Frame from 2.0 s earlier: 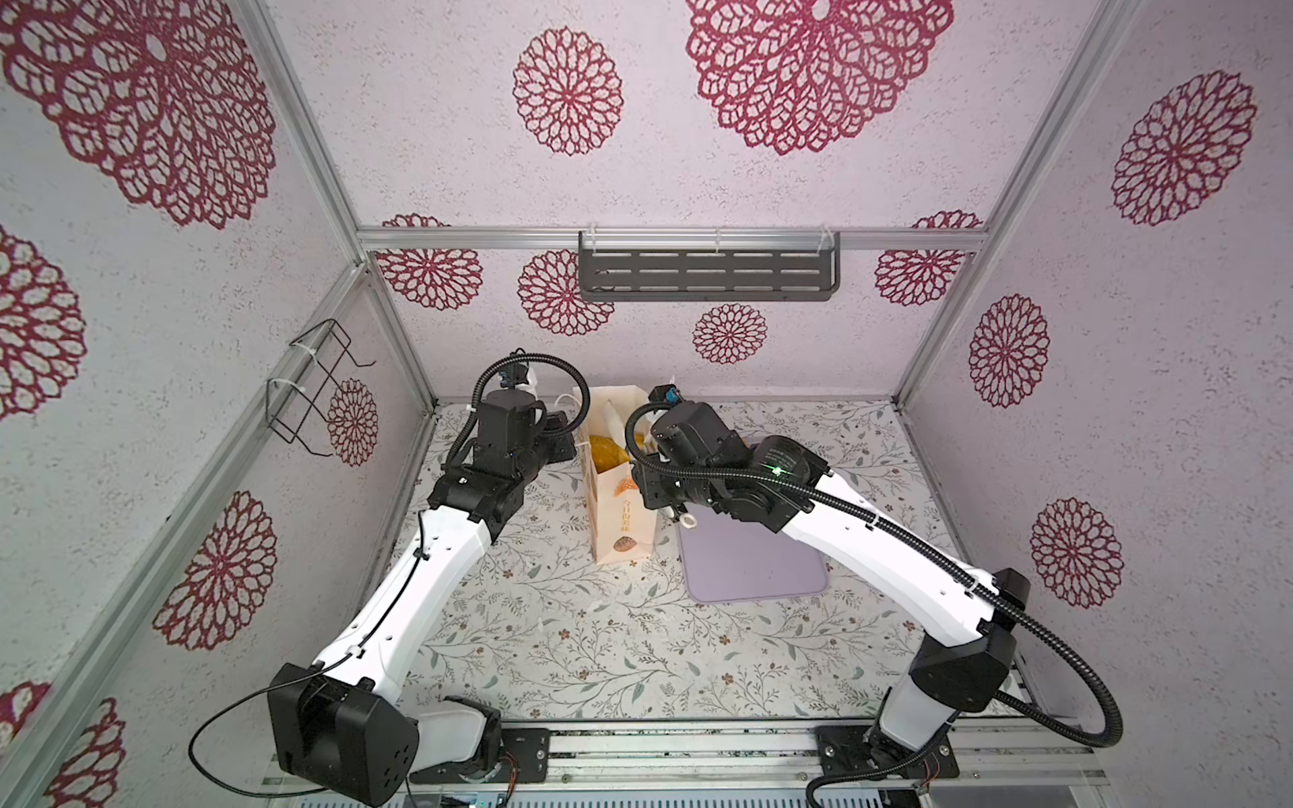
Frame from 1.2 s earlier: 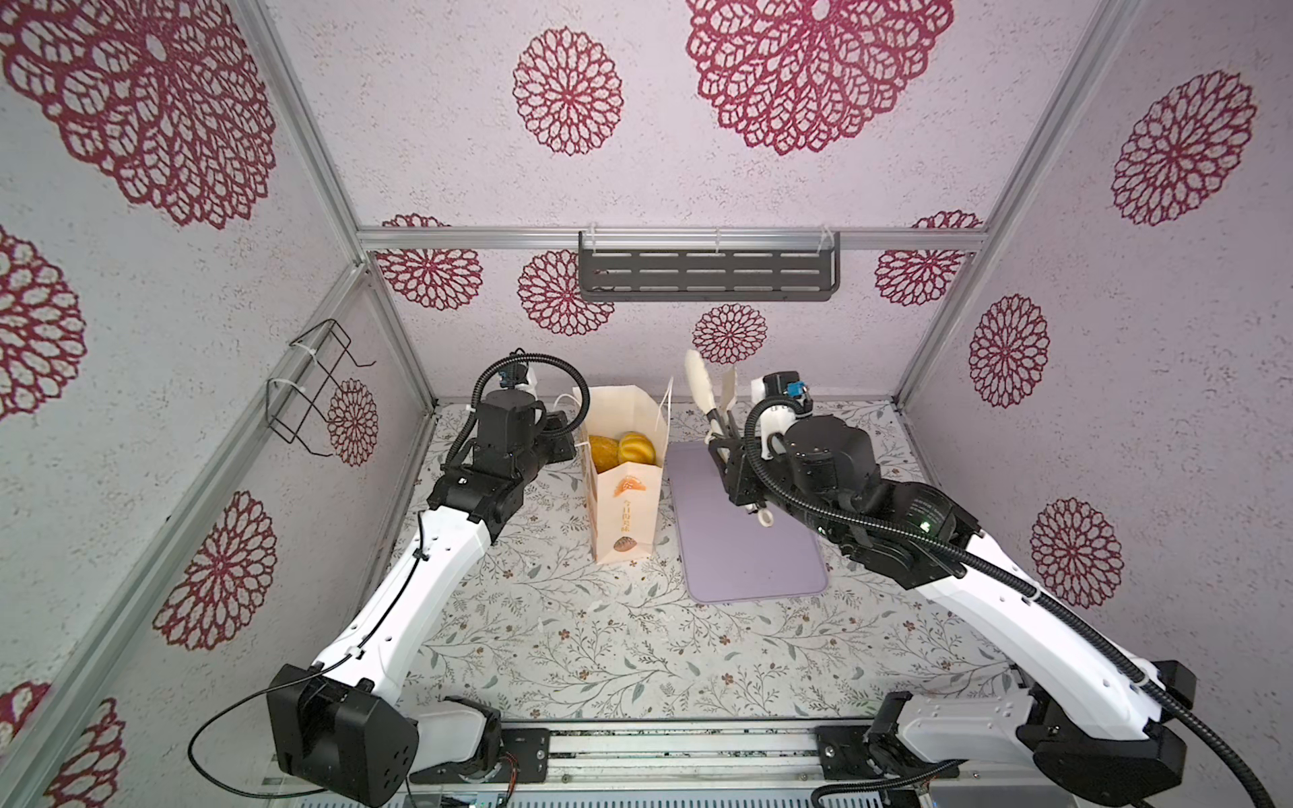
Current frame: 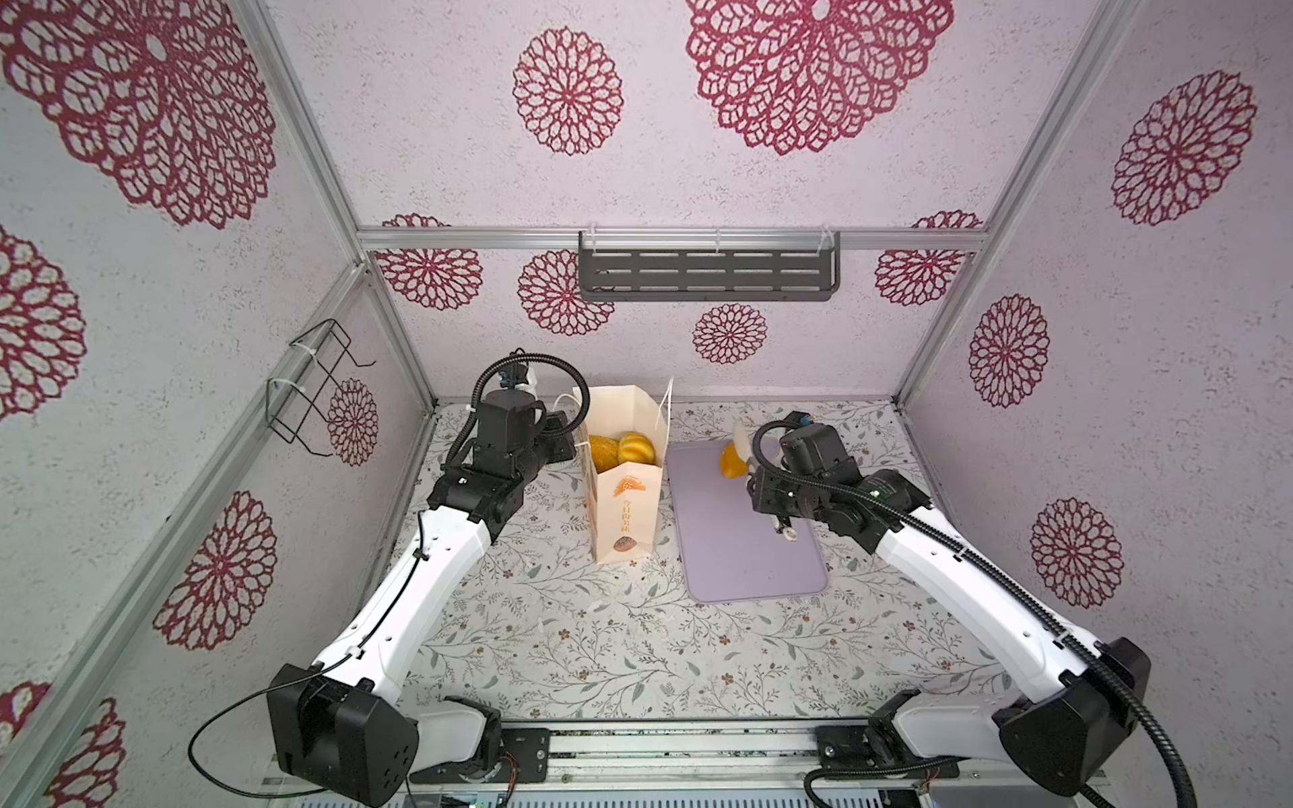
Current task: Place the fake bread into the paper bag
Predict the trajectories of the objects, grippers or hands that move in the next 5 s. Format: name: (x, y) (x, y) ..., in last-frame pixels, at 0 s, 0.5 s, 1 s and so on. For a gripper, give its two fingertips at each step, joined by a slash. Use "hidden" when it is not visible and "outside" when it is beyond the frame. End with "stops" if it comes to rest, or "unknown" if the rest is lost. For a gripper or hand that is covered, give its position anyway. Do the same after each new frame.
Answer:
orange fake bread: (735, 459) (735, 459) (735, 459) (736, 458) (738, 456) (739, 455) (741, 453) (746, 453) (753, 454) (752, 448) (736, 427)
cream-tipped tongs: (768, 477) (763, 487) (758, 491) (754, 492) (751, 488) (746, 484) (743, 483) (748, 490) (755, 502) (755, 506) (744, 491)
robot's right gripper: (750, 485)/(775, 488) (747, 496)/(772, 501) (741, 503)/(765, 508) (737, 503)/(760, 510) (732, 497)/(753, 503) (727, 488)/(747, 494) (731, 491)/(742, 495) (738, 501)/(748, 505) (742, 509)/(752, 513) (737, 515)/(748, 518) (726, 497)/(738, 500)

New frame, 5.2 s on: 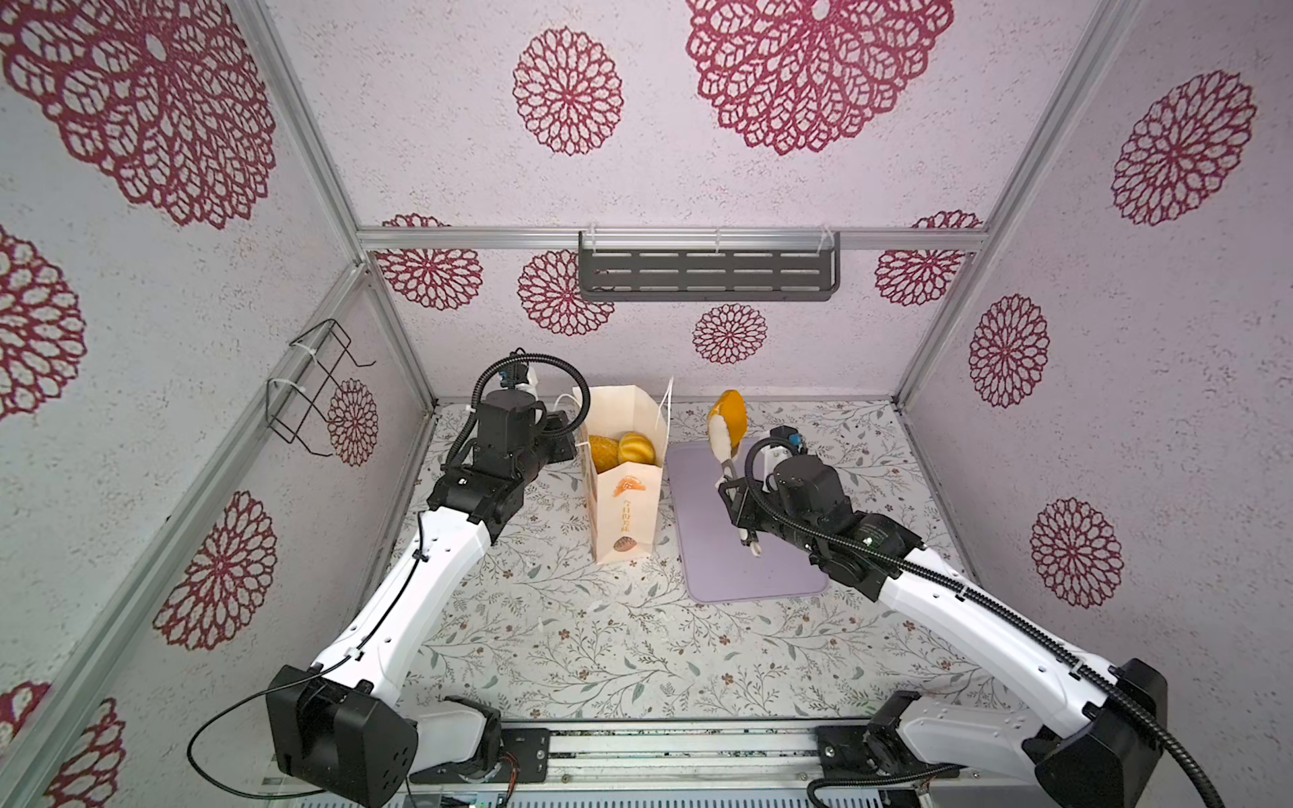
orange fake bread: (729, 418) (711, 385) (676, 362) (643, 367) (622, 383) (622, 399) (622, 418) (619, 436) (611, 446) stops
cream-tipped tongs: (739, 485) (728, 464) (701, 446) (674, 451) (656, 465) (655, 475) (655, 480) (656, 477) (658, 469) (669, 458) (711, 436)
robot's left gripper: (561, 420)/(562, 420) (561, 420)/(562, 420) (561, 420)/(562, 420) (560, 419)/(561, 419) (560, 419)/(561, 419) (560, 419)/(561, 419) (560, 419)/(561, 419) (560, 419)/(561, 419) (560, 419)/(561, 419) (545, 422)/(570, 416) (514, 420)/(566, 407)
robot's right gripper: (720, 489)/(732, 491) (708, 474)/(720, 474) (684, 450)/(697, 448) (647, 458)/(661, 454) (635, 474)/(648, 469) (634, 486)/(647, 482) (637, 491)/(652, 485) (636, 490)/(658, 482) (636, 487)/(657, 480) (645, 469)/(667, 461) (693, 447)/(715, 441)

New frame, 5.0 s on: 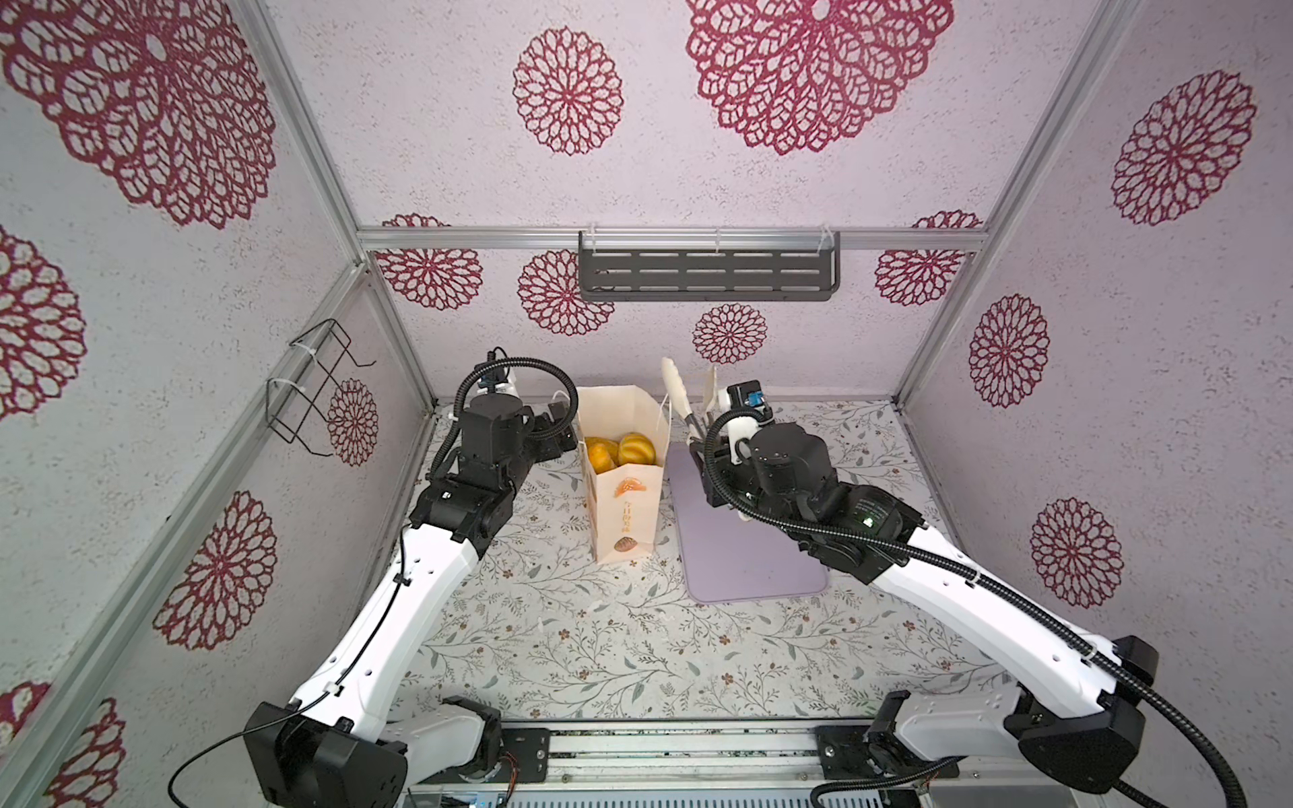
cream-tipped tongs: (711, 436) (778, 426) (810, 449) (843, 472) (869, 493) (865, 499) (860, 502) stops
robot's left gripper: (514, 420)/(566, 407) (482, 412)/(540, 396) (445, 444)/(501, 419) (434, 491)/(488, 463) (437, 503)/(489, 474) (436, 504)/(485, 473) (439, 509)/(485, 477) (441, 510)/(486, 479) (437, 512)/(483, 479) (420, 521)/(469, 491) (408, 533)/(456, 505)
robot's right gripper: (693, 447)/(715, 441) (758, 435)/(781, 433) (809, 446)/(833, 446) (845, 481)/(869, 484) (857, 493)/(881, 496) (851, 514)/(874, 516) (840, 510)/(867, 513) (834, 509)/(875, 515) (831, 508)/(880, 518) (842, 507)/(891, 521) (859, 514)/(909, 533)

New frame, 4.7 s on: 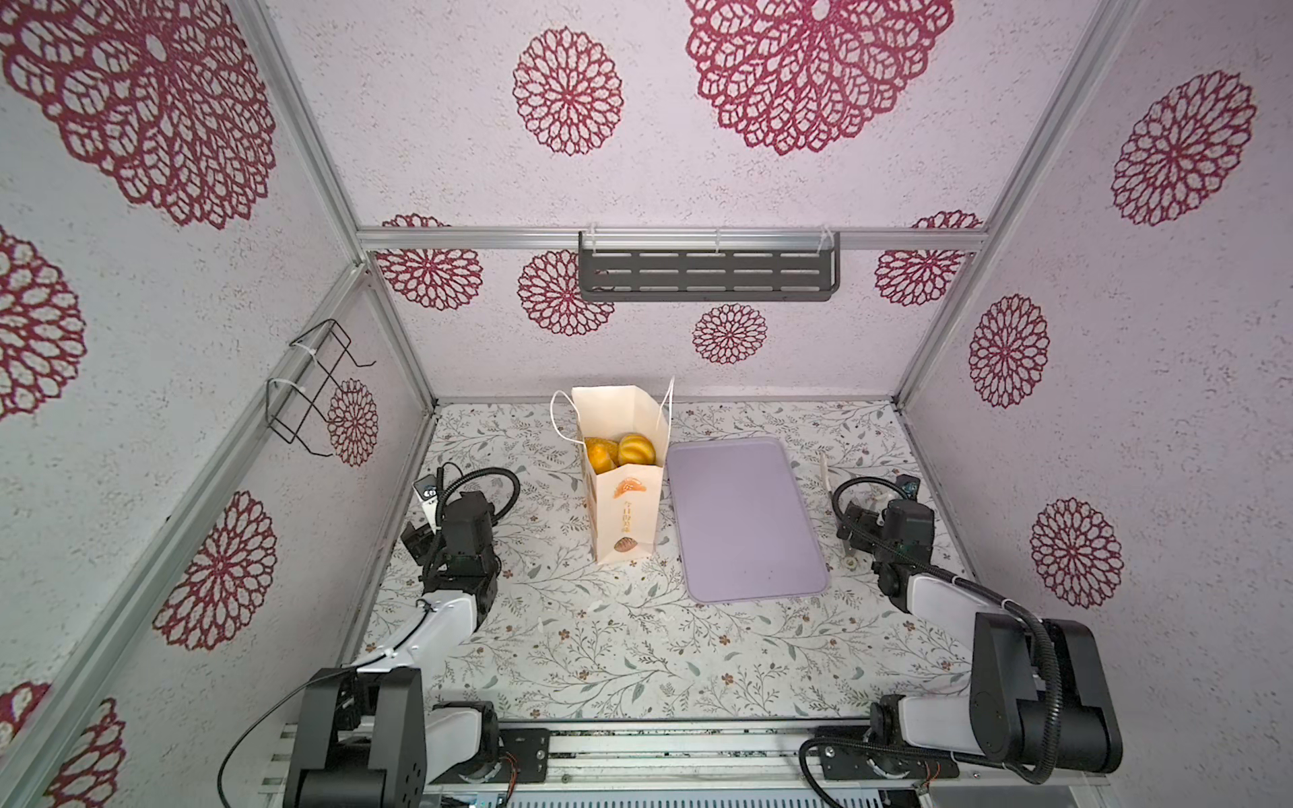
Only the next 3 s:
robot's right gripper: (850, 511)/(899, 526) (866, 517)/(915, 538) (877, 516)/(927, 541) (847, 512)/(900, 526) stops

